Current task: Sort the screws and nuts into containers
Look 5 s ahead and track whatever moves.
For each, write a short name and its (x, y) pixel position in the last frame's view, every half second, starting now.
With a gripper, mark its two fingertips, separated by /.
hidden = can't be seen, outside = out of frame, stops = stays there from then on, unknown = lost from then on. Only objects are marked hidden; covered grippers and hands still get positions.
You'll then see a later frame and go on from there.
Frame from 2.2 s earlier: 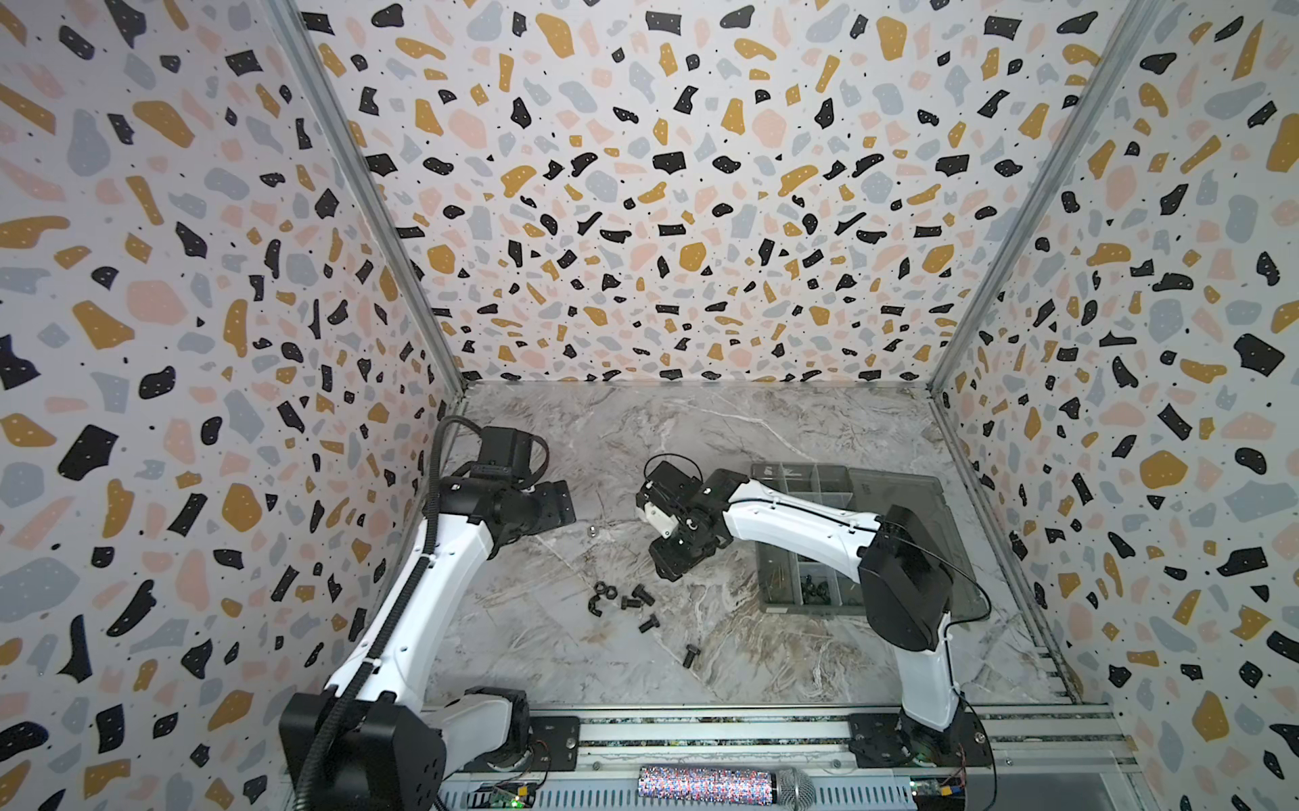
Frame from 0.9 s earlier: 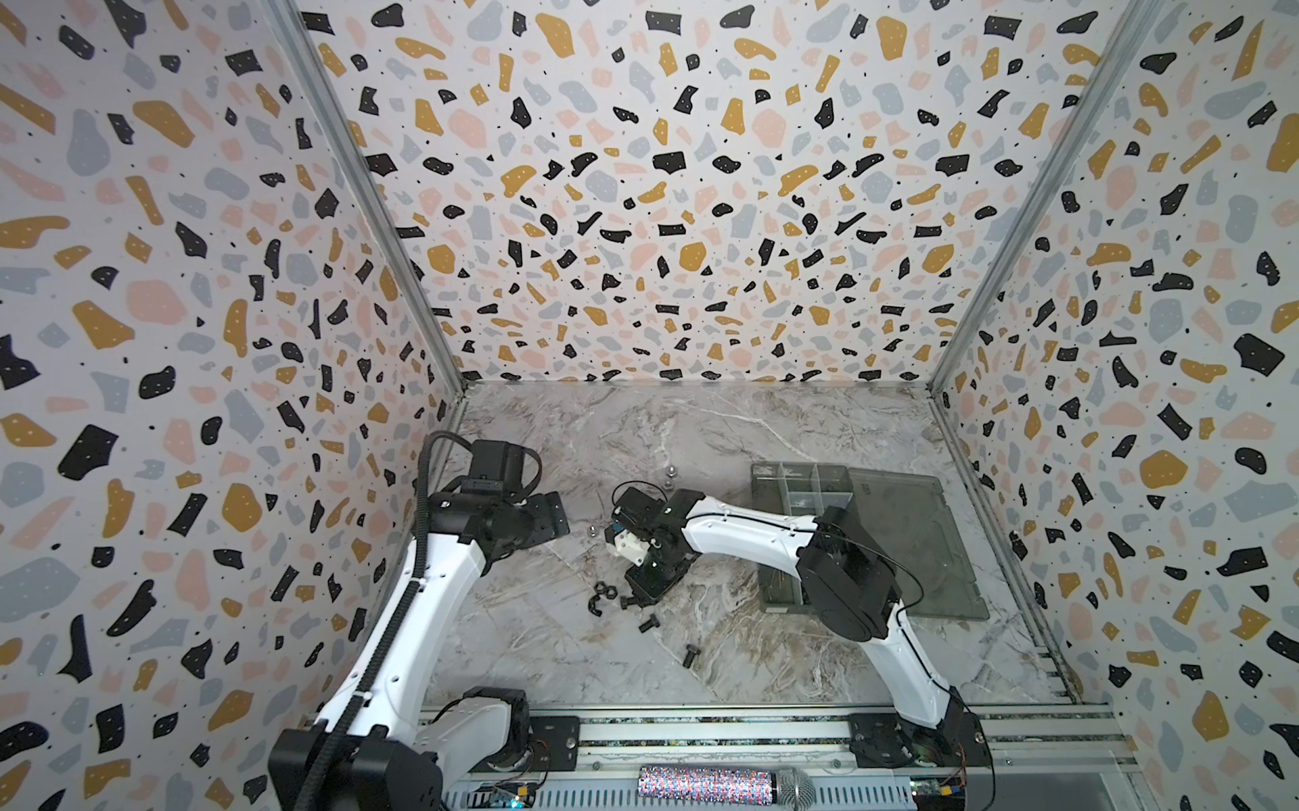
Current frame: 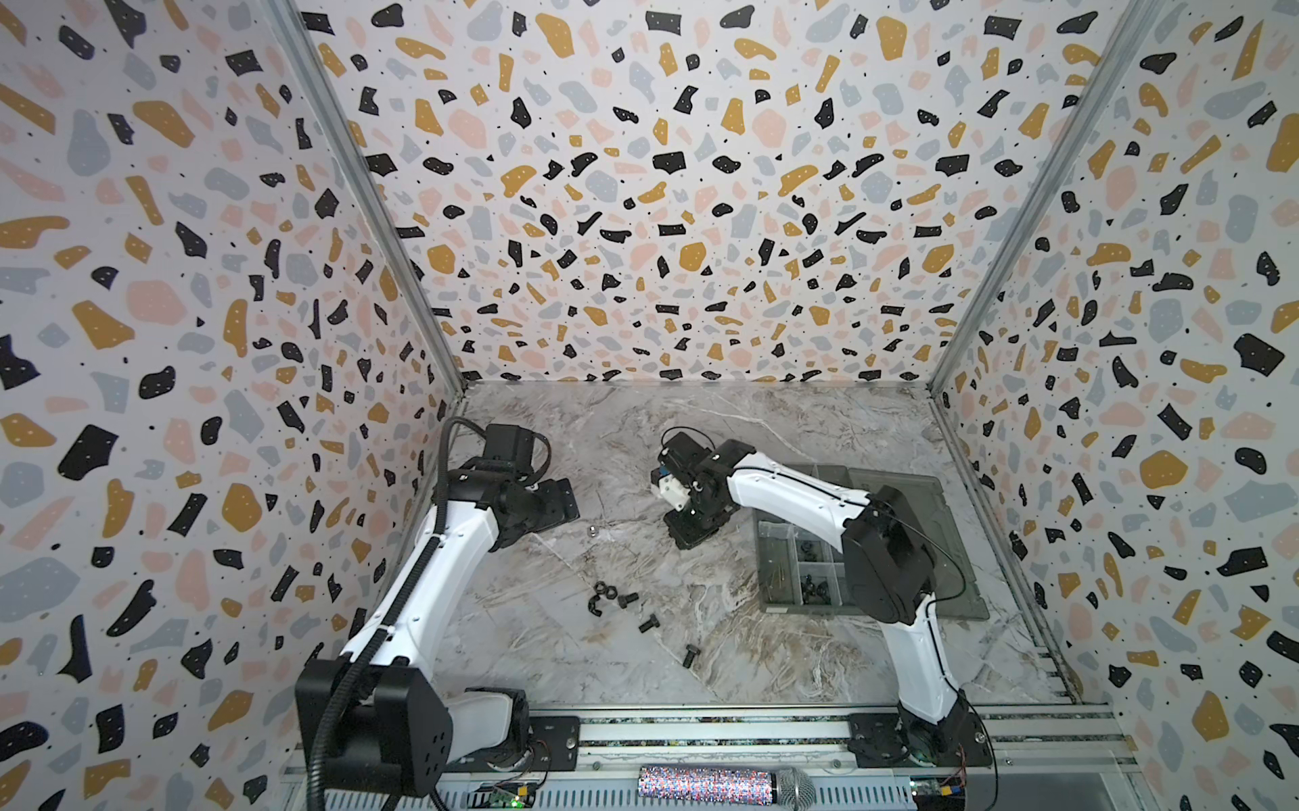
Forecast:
robot's left gripper: (531, 523)/(575, 505) (541, 507)/(588, 486) (550, 498)/(594, 475) (553, 494)/(596, 472) (557, 492)/(599, 470) (559, 492)/(602, 471) (560, 492)/(603, 471) (561, 492)/(604, 473) (560, 490)/(602, 471) (565, 458)/(606, 440) (549, 459)/(596, 445)
robot's right gripper: (677, 547)/(684, 543) (705, 537)/(711, 533) (715, 529)/(722, 526) (718, 524)/(724, 521) (771, 518)/(779, 516) (829, 537)/(837, 537) (844, 556)/(853, 557) (839, 557)/(855, 559) (833, 529)/(860, 533) (796, 470)/(820, 471) (718, 493)/(741, 486)

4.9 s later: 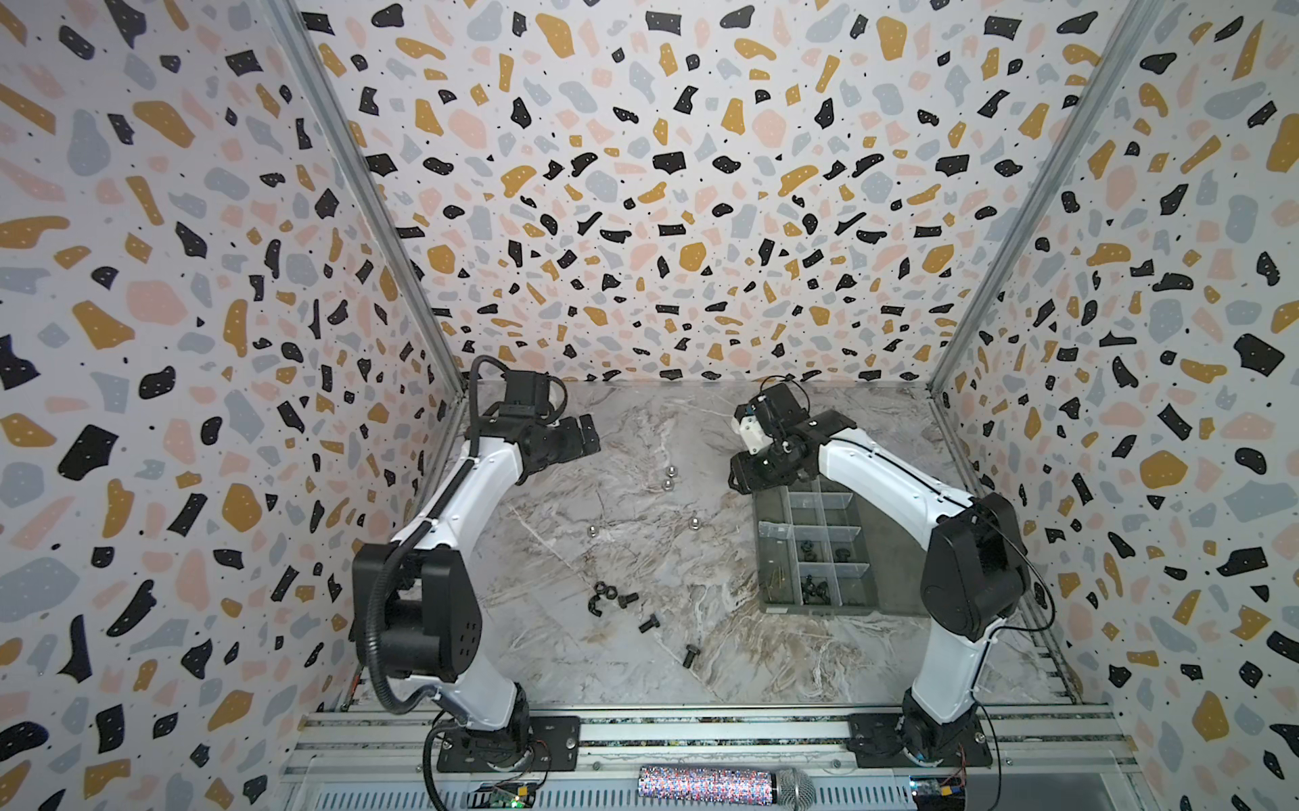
robot's left gripper: (553, 451)/(598, 436) (540, 508)/(588, 492) (522, 535)/(573, 516) (518, 537)/(569, 517) (516, 537)/(568, 517) (514, 538)/(567, 518) (515, 534)/(568, 515) (519, 533)/(572, 515) (532, 514)/(584, 501) (595, 486)/(646, 484) (674, 480)/(723, 495)
robot's right gripper: (729, 484)/(751, 479) (685, 525)/(705, 514) (648, 577)/(667, 561) (631, 588)/(650, 567) (625, 611)/(641, 589) (622, 611)/(636, 589) (624, 609)/(631, 598) (633, 603)/(637, 597) (680, 559)/(684, 554) (727, 535)/(732, 531) (814, 517)/(821, 516)

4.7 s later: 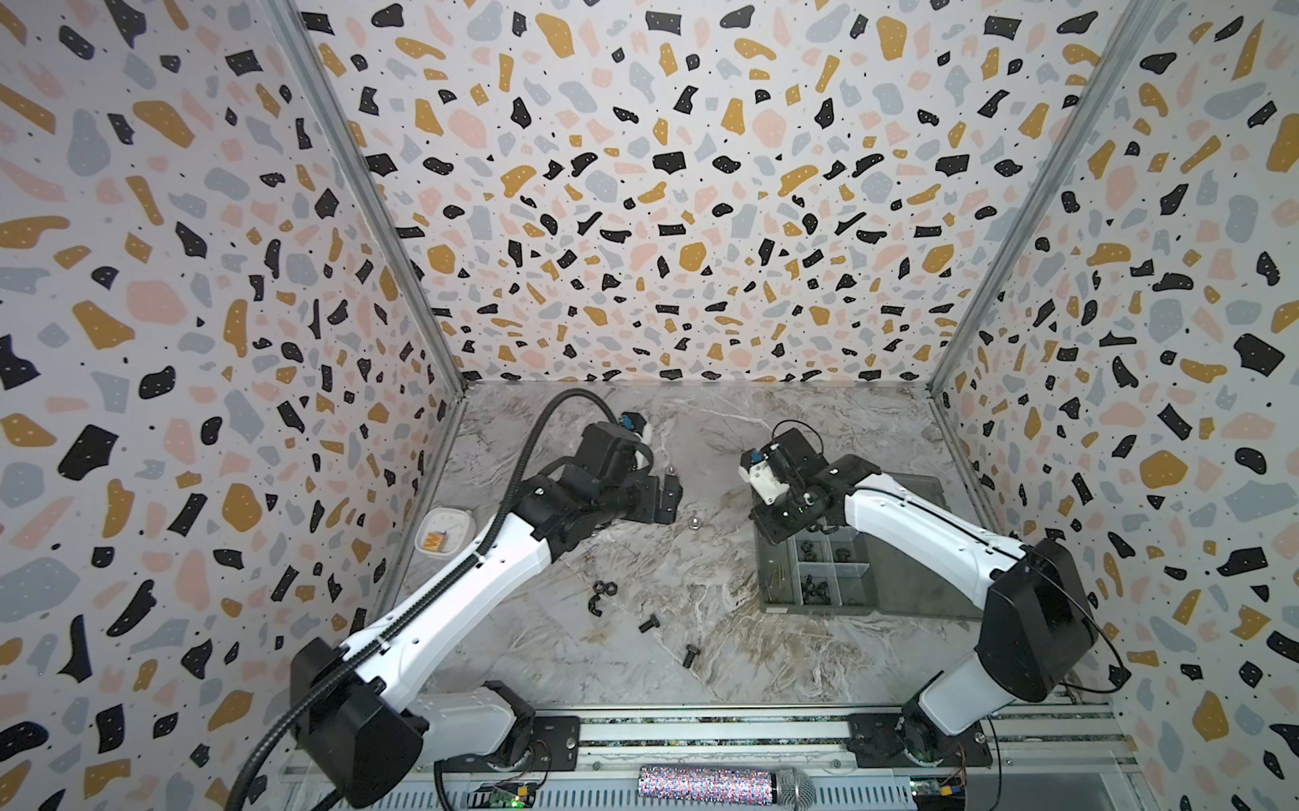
robot's left gripper: (630, 484)/(681, 491) (701, 470)/(750, 490) (717, 483)/(762, 510) (714, 486)/(759, 514) (690, 508)/(736, 534) (624, 535)/(677, 549) (599, 550)/(654, 559) (591, 552)/(647, 561) (587, 543)/(645, 552) (594, 519)/(653, 531) (599, 495)/(656, 504)
robot's right gripper: (760, 527)/(766, 524) (840, 528)/(847, 527) (845, 559)/(853, 559) (839, 557)/(858, 558) (809, 547)/(827, 545) (732, 621)/(753, 613) (686, 671)/(708, 659) (677, 662)/(696, 652) (689, 647)/(699, 640) (718, 606)/(729, 600) (726, 582)/(737, 576)

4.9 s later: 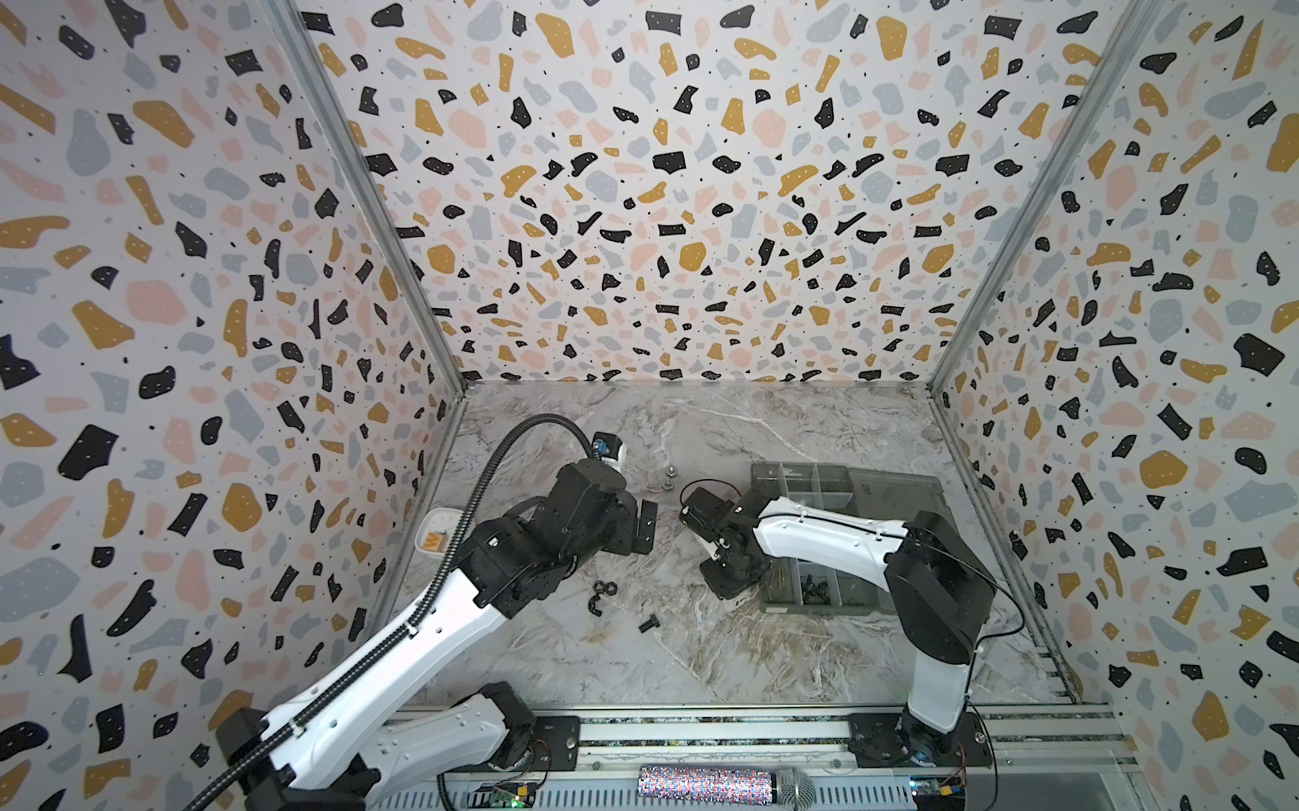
robot's left gripper: (598, 499)/(656, 509) (611, 486)/(666, 496) (631, 468)/(685, 480) (645, 452)/(697, 466) (643, 445)/(694, 459) (638, 446)/(688, 458) (585, 493)/(640, 497) (541, 514)/(600, 508) (530, 521)/(591, 515) stops
robot's right gripper: (726, 590)/(736, 583) (740, 560)/(750, 555) (797, 534)/(809, 531) (839, 538)/(851, 537) (843, 548)/(856, 548) (835, 538)/(857, 536) (734, 565)/(753, 554) (666, 613)/(687, 594) (643, 635)/(663, 616) stops

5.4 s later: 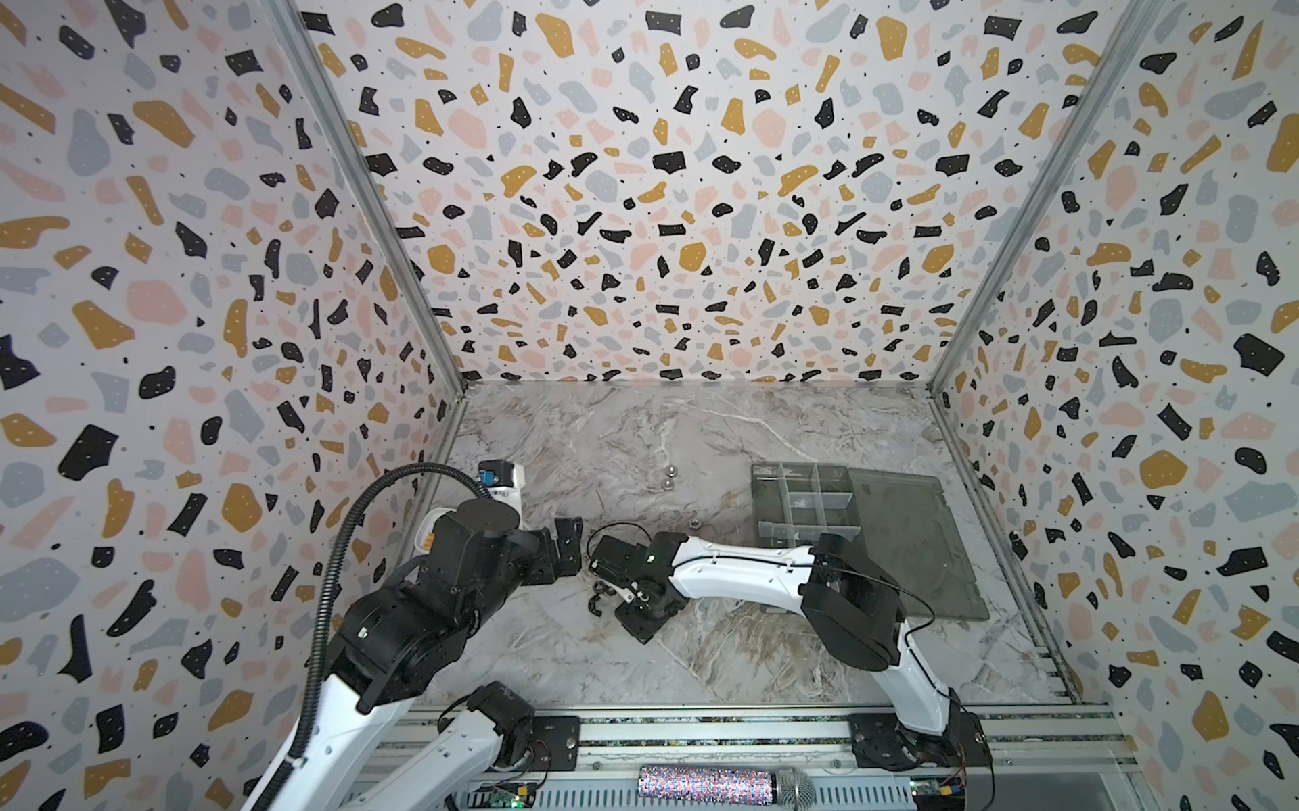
robot's left gripper: (523, 528)/(584, 522) (529, 524)/(590, 520) (538, 510)/(599, 508) (558, 485)/(619, 487) (616, 497)/(668, 505) (682, 493)/(729, 514) (694, 490)/(738, 514) (691, 487)/(735, 511) (648, 478)/(695, 490) (595, 493)/(644, 496) (572, 496)/(624, 495)
robot's right gripper: (637, 632)/(655, 615) (647, 629)/(662, 615) (666, 613)/(681, 600) (712, 547)/(729, 537) (780, 528)/(799, 522) (832, 544)/(852, 541) (847, 546)/(867, 545) (836, 548)/(862, 546) (818, 498)/(848, 495) (739, 493)/(760, 487) (690, 507)/(710, 499)

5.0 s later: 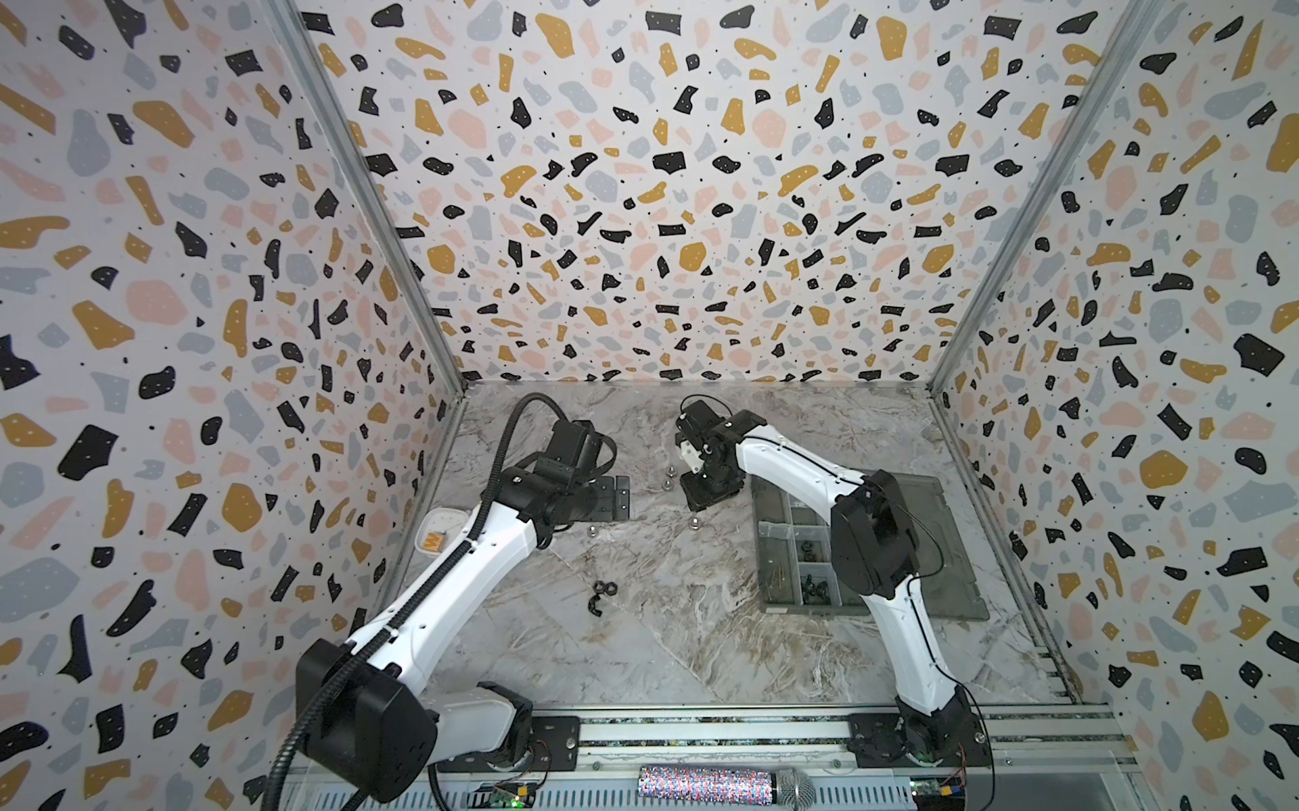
robot's left gripper: (572, 496)/(624, 495) (567, 496)/(619, 495) (566, 498)/(618, 498) (564, 498)/(617, 498) (563, 498)/(616, 497) (564, 499)/(616, 498) (587, 493)/(636, 491) (639, 475)/(685, 476) (679, 465)/(724, 471) (719, 479)/(763, 495) (716, 486)/(760, 504)
robot's right gripper: (690, 507)/(710, 499) (686, 522)/(706, 512) (685, 528)/(701, 519) (688, 531)/(700, 524) (689, 530)/(700, 524) (695, 528)/(705, 522) (733, 516)/(744, 511) (801, 549)/(814, 546) (848, 576)/(862, 577) (850, 602)/(864, 604) (847, 595)/(861, 598)

